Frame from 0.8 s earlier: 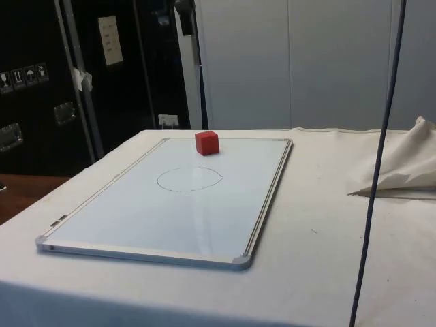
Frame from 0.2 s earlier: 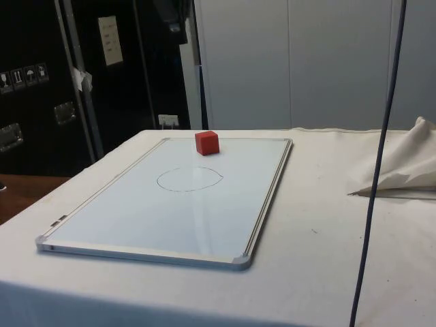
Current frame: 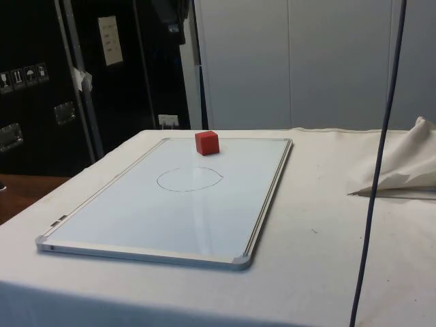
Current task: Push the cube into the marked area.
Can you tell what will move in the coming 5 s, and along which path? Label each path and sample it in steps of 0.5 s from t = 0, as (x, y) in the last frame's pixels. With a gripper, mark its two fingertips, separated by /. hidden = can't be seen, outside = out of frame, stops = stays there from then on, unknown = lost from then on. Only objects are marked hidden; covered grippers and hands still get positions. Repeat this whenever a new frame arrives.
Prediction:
black robot gripper: (178, 44)/(180, 44) (176, 52)/(178, 51) (186, 72)/(188, 71) (193, 94)/(195, 93) (194, 106)/(196, 105) (198, 110)/(200, 109) (203, 114)/(204, 112) (207, 117)/(208, 116) (210, 127)/(211, 125) (210, 134)/(211, 133) (208, 139)/(210, 138)

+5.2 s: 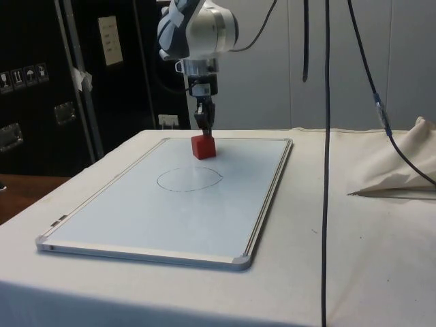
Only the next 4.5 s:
red cube: (204, 147) (200, 149) (198, 151) (193, 155) (190, 157) (187, 161) (185, 165) (182, 169) stops
black robot gripper: (207, 140)/(208, 139) (205, 142)/(206, 141) (202, 144)/(204, 143) (198, 146)/(199, 145) (193, 149)/(194, 147) (187, 150)/(188, 148) (181, 151)/(182, 149) (174, 152)/(176, 151) (168, 142)/(169, 141) (161, 133)/(163, 131)

